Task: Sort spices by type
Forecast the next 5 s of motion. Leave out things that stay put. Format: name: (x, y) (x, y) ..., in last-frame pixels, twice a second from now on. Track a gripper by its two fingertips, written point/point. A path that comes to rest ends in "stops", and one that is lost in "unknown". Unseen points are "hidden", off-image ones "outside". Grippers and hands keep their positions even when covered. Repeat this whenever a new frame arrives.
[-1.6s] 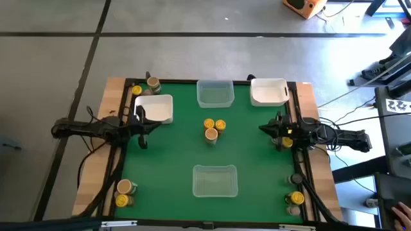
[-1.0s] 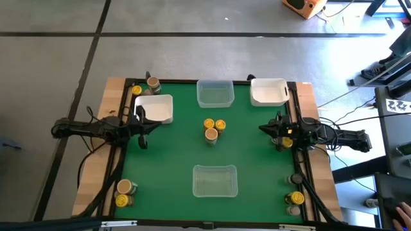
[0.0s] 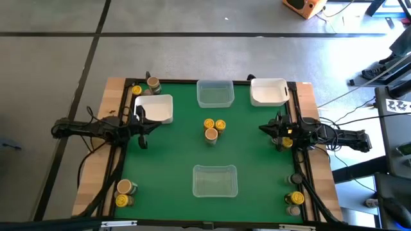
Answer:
robot's left gripper: (162, 123)/(162, 123) (162, 123)/(162, 123) (162, 123)/(162, 123) (162, 123)/(162, 123) (161, 121)/(161, 121) (158, 117)/(158, 117) (173, 109)/(175, 117) (192, 104)/(196, 113) (211, 129)/(212, 140) (215, 131)/(216, 136) (213, 134)/(214, 135)
robot's right gripper: (259, 128)/(259, 127) (259, 128)/(259, 127) (259, 128)/(259, 127) (259, 128)/(259, 127) (260, 126)/(260, 125) (266, 112)/(266, 112) (263, 113)/(263, 113) (263, 114)/(263, 114) (266, 110)/(266, 110) (257, 113)/(257, 113) (257, 113)/(257, 112)

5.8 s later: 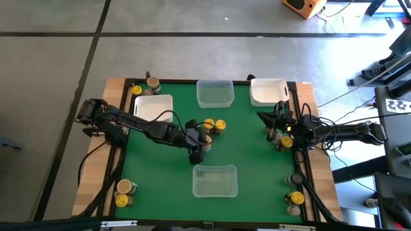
spice jar with wooden lid: (205, 144) (205, 144) (205, 144) (205, 144) (205, 144) (205, 144) (205, 144) (205, 144) (204, 142) (194, 132) (177, 113)
robot's left gripper: (208, 142)/(209, 143) (212, 136)/(212, 148) (208, 135)/(209, 148) (207, 135)/(209, 147) (207, 136)/(209, 148) (209, 137)/(209, 149) (206, 135)/(207, 150) (206, 138)/(207, 153) (206, 140)/(207, 151) (195, 128)/(198, 140) (168, 99)/(176, 110)
robot's right gripper: (256, 113)/(257, 113) (256, 114)/(256, 114) (256, 114)/(256, 114) (256, 114)/(256, 114) (256, 114)/(256, 114) (256, 114)/(256, 114) (256, 114)/(256, 114) (256, 114)/(256, 114) (256, 114)/(256, 114) (256, 113)/(256, 113) (261, 103)/(261, 103)

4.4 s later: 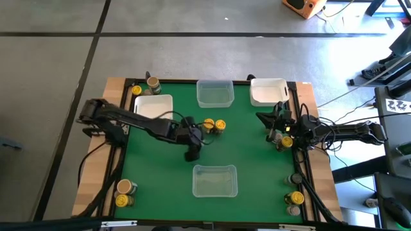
spice jar with wooden lid: (198, 137) (177, 113) hidden hidden hidden hidden hidden hidden hidden hidden hidden
white plastic bin: (154, 109) (154, 109) (154, 109) (154, 110) (153, 111) (153, 112) (153, 113) (151, 126) (150, 133) stops
robot's left gripper: (199, 133)/(201, 145) (173, 104)/(179, 115) (155, 91)/(165, 99) (160, 97)/(169, 103) (161, 101)/(170, 107) (158, 108)/(167, 113) (154, 115)/(163, 120) (155, 132)/(164, 139) (154, 121)/(163, 128) (156, 120)/(165, 127) (158, 111)/(168, 120)
robot's right gripper: (256, 114)/(256, 114) (259, 106)/(260, 106) (260, 95)/(260, 95) (254, 93)/(255, 93) stops

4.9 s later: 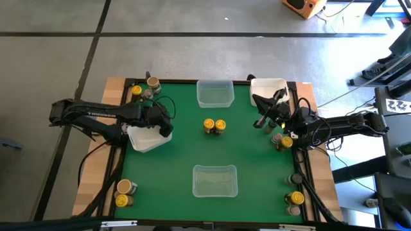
robot's left gripper: (158, 115)/(168, 123) (158, 94)/(169, 102) (149, 85)/(161, 92) (150, 75)/(161, 84) (148, 76)/(158, 85) (148, 77)/(158, 86) (157, 85)/(166, 93) (159, 89)/(168, 96) (161, 89)/(169, 95) (162, 89)/(169, 96) (153, 97)/(161, 105)

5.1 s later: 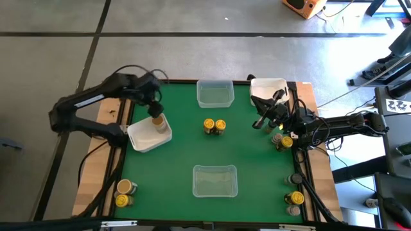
robot's left gripper: (149, 100)/(157, 108) (140, 117)/(147, 126) (141, 124)/(148, 134) (144, 129)/(150, 138) (145, 130)/(151, 139) (147, 129)/(153, 139) (147, 128)/(154, 137) (144, 128)/(152, 139) (159, 109)/(165, 123) (175, 109)/(177, 125) (174, 104)/(177, 120)
robot's right gripper: (251, 96)/(251, 96) (251, 96)/(251, 96) (248, 101)/(248, 101) (245, 107)/(245, 106) (245, 106)/(245, 106) (244, 107)/(244, 106) (243, 108)/(243, 108) (245, 104)/(245, 103) (233, 118)/(236, 109) (219, 115)/(224, 105) (215, 127)/(217, 118)

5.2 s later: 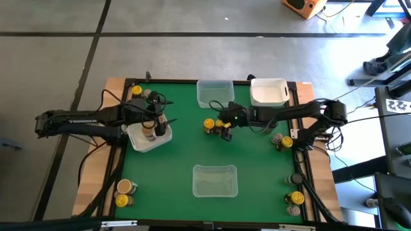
spice jar with yellow lid: (220, 127) (221, 127) (221, 127) (221, 127) (221, 127) (221, 126) (224, 124) (226, 119) (229, 102) (231, 86) (223, 85)
robot's right gripper: (215, 127)/(218, 118) (216, 127)/(219, 118) (216, 125)/(220, 117) (219, 128)/(224, 117) (218, 129)/(223, 118) (216, 128)/(220, 120) (219, 126)/(222, 119) (223, 121)/(226, 114) (227, 107)/(231, 100) (228, 84)/(234, 78) (221, 85)/(226, 79)

